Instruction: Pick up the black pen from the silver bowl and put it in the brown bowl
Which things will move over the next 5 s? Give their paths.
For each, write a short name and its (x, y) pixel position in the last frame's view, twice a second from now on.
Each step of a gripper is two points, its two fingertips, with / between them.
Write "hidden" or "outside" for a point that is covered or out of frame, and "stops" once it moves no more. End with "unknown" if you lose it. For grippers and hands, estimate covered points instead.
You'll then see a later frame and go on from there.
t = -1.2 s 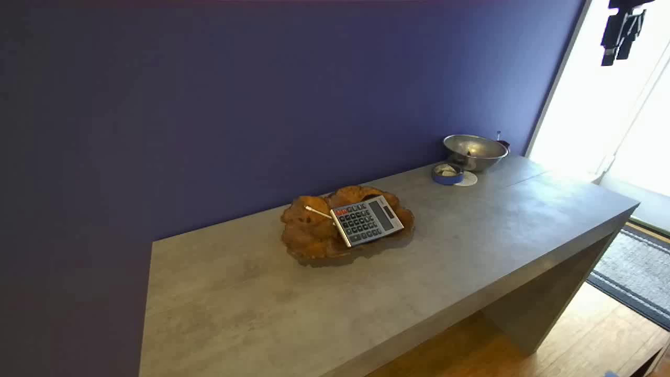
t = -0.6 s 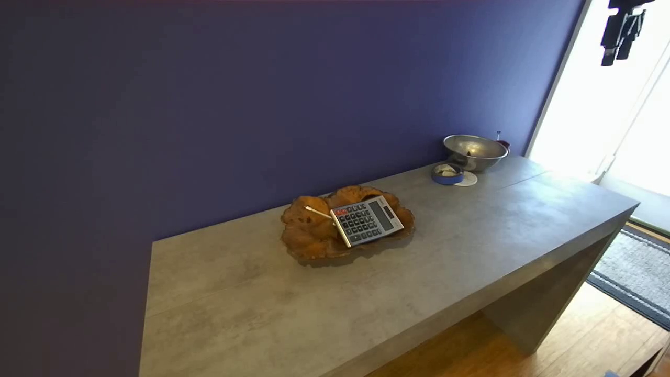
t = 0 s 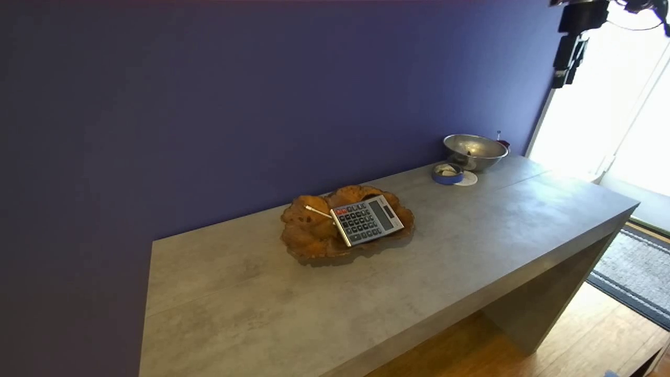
black pen: (470, 156) (470, 156) (470, 156) (470, 156) (470, 156) (469, 154) (467, 152) (462, 154) (457, 156) (440, 162) (385, 184)
gripper: (565, 86)/(555, 90) (508, 123)/(488, 125) (513, 122)/(490, 120) (495, 135)/(470, 132) (482, 155)/(460, 153) (470, 160)/(462, 160) (472, 146)/(468, 146) (476, 129)/(473, 129) (443, 155)/(441, 156) (430, 159)/(428, 160) (371, 183)/(370, 186)

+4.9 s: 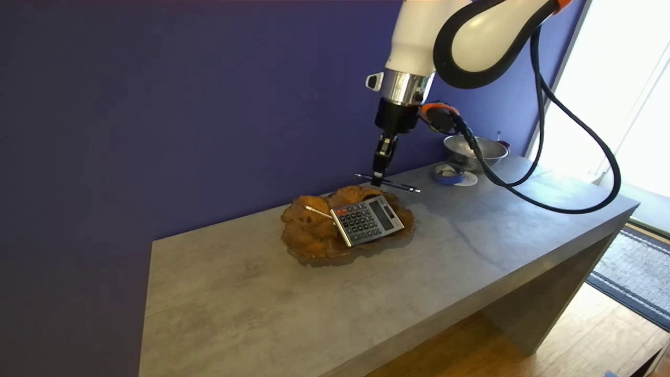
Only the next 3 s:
black pen: (388, 183) (364, 189) (343, 193) (340, 184) (338, 182) (335, 201) (334, 216)
gripper: (377, 182)/(376, 184) (351, 187)/(351, 190) (330, 198)/(331, 201) (333, 185)/(336, 188) (327, 182)/(334, 190) (304, 158)/(318, 180) (281, 140)/(307, 170)

